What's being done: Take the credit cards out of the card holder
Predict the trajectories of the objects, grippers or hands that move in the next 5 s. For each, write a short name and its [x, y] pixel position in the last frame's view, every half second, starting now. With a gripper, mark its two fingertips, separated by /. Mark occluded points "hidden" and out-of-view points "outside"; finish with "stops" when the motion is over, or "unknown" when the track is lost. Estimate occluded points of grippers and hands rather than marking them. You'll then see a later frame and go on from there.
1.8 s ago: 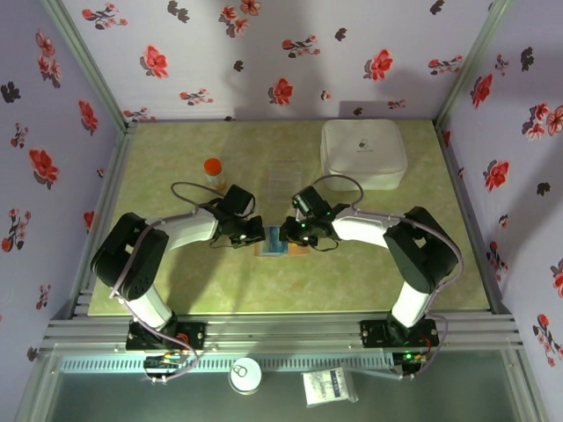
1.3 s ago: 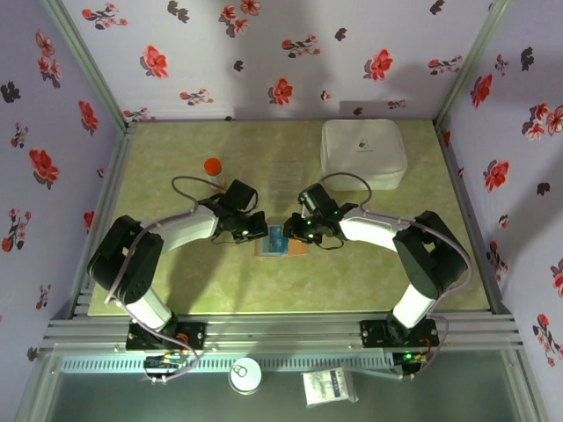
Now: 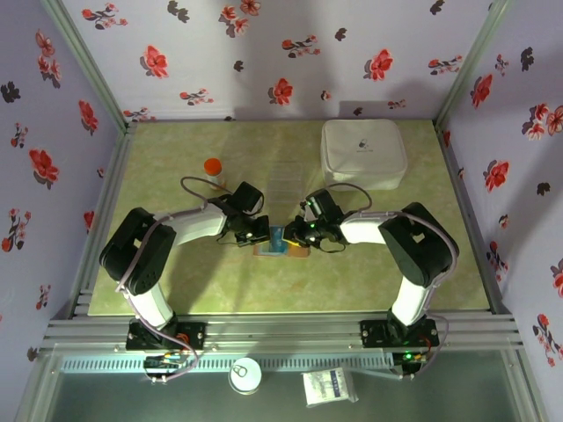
blue credit card: [278, 239] [285, 236] [292, 233] [299, 226] [297, 202] [289, 182] [286, 180] [287, 190] [287, 201] stops
robot's left gripper: [268, 239]/[268, 239] [268, 239]/[268, 239] [268, 239]/[268, 239] [267, 233]/[267, 233] [252, 225]/[253, 225] stops
robot's right gripper: [284, 237]/[287, 239] [286, 237]/[287, 237] [297, 234]/[297, 235] [304, 224]/[304, 224] [299, 199]/[300, 199] [291, 179]/[291, 179] [286, 175]/[286, 175] [288, 187]/[288, 187] [287, 198]/[287, 198] [284, 205]/[285, 202] [284, 195]/[287, 188]

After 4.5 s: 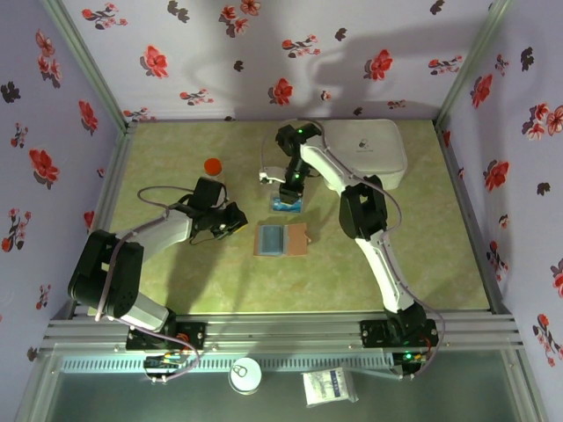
robot's left gripper: [245, 224]/[246, 223] [249, 225]/[250, 224] [258, 232]/[259, 231] [259, 237]/[260, 236] [259, 238]/[260, 238] stops
robot's right gripper: [284, 205]/[285, 202] [284, 195]/[287, 188] [288, 205]/[295, 202] [292, 212]/[300, 213] [292, 209]/[300, 210] [291, 210]/[298, 211] [277, 225]/[287, 226] [266, 243]/[276, 245] [268, 243]/[278, 244] [272, 243]/[281, 244] [279, 244]/[287, 245]

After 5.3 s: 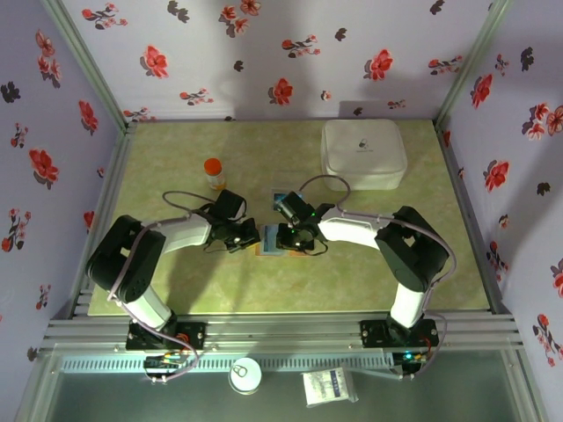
robot's left gripper: [259, 241]/[259, 241] [264, 234]/[268, 232] [268, 240]/[273, 237] [275, 238]/[279, 236] [285, 227]/[289, 225] [298, 232]/[307, 228] [300, 230]/[310, 226] [281, 228]/[290, 223] [262, 237]/[269, 232] [264, 239]/[265, 238] [264, 240]/[264, 240]
robot's right gripper: [282, 244]/[288, 245] [284, 245]/[288, 246] [288, 246]/[291, 246] [287, 245]/[291, 246] [296, 239]/[304, 240] [310, 237]/[320, 239] [310, 240]/[319, 241] [294, 234]/[302, 236] [276, 236]/[284, 237] stops

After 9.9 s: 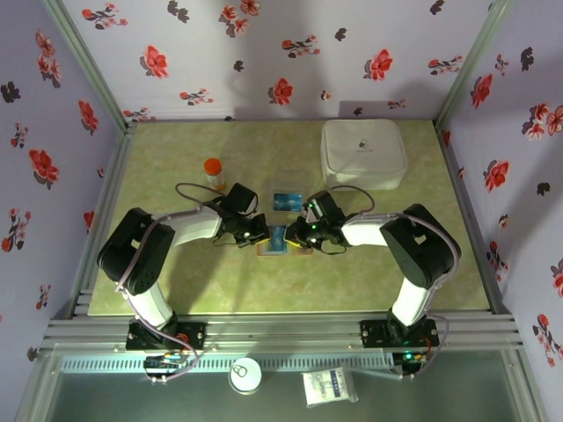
blue credit card: [277, 238] [276, 238] [279, 238] [291, 238] [299, 238] [299, 238] [295, 238] [292, 238] [293, 238] [294, 231] [297, 217]
robot's right gripper: [286, 238]/[289, 240] [283, 238]/[285, 239] [287, 237]/[288, 237] [300, 238]/[301, 238] [308, 237]/[308, 237] [302, 233]/[302, 233] [296, 232]/[296, 232] [293, 233]/[296, 234] [294, 234]/[294, 234] [297, 227]/[297, 227] [299, 217]/[300, 217]

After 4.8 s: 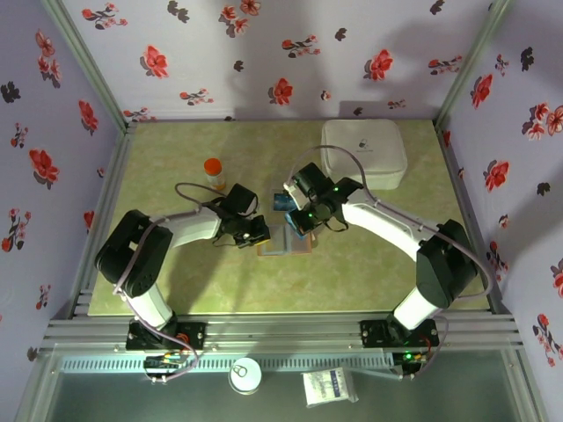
blue credit card: [296, 224] [300, 207] [290, 195] [288, 196] [287, 200] stops
robot's left gripper: [267, 239]/[269, 239] [260, 241]/[263, 240] [248, 251]/[250, 250] [245, 250]/[247, 249] [244, 251]/[246, 250] [245, 250]/[247, 249] [252, 241]/[253, 241] [262, 240]/[262, 240] stops
robot's right gripper: [299, 223]/[299, 223] [301, 206]/[301, 206] [293, 192]/[293, 192] [289, 190]/[289, 190] [293, 194]/[293, 191] [293, 190]/[294, 187] [295, 187]/[297, 186] [287, 215]/[292, 216] [278, 231]/[286, 232] [274, 235]/[281, 237] [274, 237]/[280, 238]

